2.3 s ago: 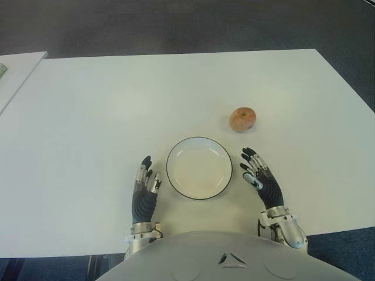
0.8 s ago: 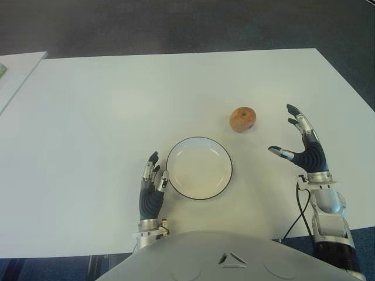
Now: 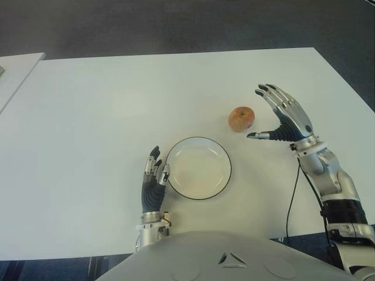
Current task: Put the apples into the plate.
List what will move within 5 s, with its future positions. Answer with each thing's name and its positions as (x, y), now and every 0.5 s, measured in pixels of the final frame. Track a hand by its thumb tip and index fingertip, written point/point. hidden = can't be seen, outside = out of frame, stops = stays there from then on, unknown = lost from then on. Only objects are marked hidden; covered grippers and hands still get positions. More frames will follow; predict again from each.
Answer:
right robot hand: (247, 136)/(255, 91) (238, 125)/(243, 86) (229, 116)/(233, 81) (227, 115)/(231, 82) (227, 116)/(230, 85) (226, 121)/(229, 92) (227, 126)/(231, 96) (227, 130)/(231, 101) stops

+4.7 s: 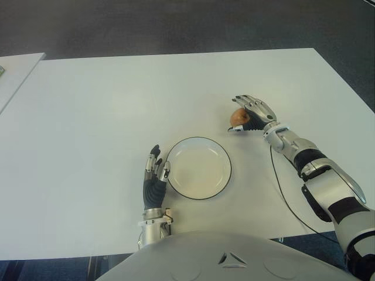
red-yellow apple: (243, 119) (243, 119) (244, 118) (245, 118) (245, 118) (246, 117) (246, 117) (245, 115) (238, 113) (226, 124) (219, 135)
right robot hand: (228, 130)/(232, 100) (229, 130)/(232, 100) (230, 130)/(237, 108) (229, 129)/(237, 108) (229, 128)/(237, 108) (229, 127)/(238, 108) (229, 126)/(238, 108) (229, 125)/(237, 106) (225, 127)/(228, 104) (217, 142)/(214, 114) (213, 155)/(206, 125)

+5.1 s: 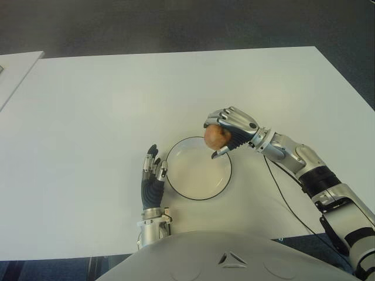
red-yellow apple: (218, 137) (210, 150) (204, 167) (201, 175) (201, 176) (200, 173) (199, 171) (200, 170) (202, 171) (205, 172) (206, 172)
right robot hand: (212, 157)/(204, 126) (207, 176)/(194, 141) (204, 193)/(186, 157) (203, 202)/(184, 166) (203, 203)/(184, 169) (202, 199)/(183, 166) (201, 197)/(182, 164) (203, 196)/(183, 164) (205, 196)/(185, 165) (207, 196)/(189, 165) (206, 194)/(189, 163)

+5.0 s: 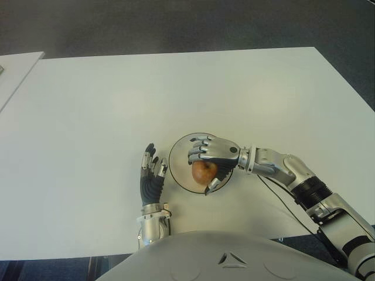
left robot hand: (165, 159)/(154, 148) (165, 159)/(154, 148) (165, 159)/(154, 148) (164, 159)/(154, 148) (163, 160)/(152, 148) (161, 161)/(150, 149) (158, 163)/(147, 150) (153, 165)/(144, 151) (149, 167)/(141, 153) (148, 168)/(139, 154) (146, 168)/(138, 155)
right robot hand: (206, 194)/(189, 163) (204, 192)/(184, 159) (202, 189)/(179, 155) (210, 163)/(190, 130) (224, 129)/(211, 102) (240, 129)/(231, 107) (253, 132)/(247, 113) (255, 144)/(253, 123) (247, 149)/(248, 125) stops

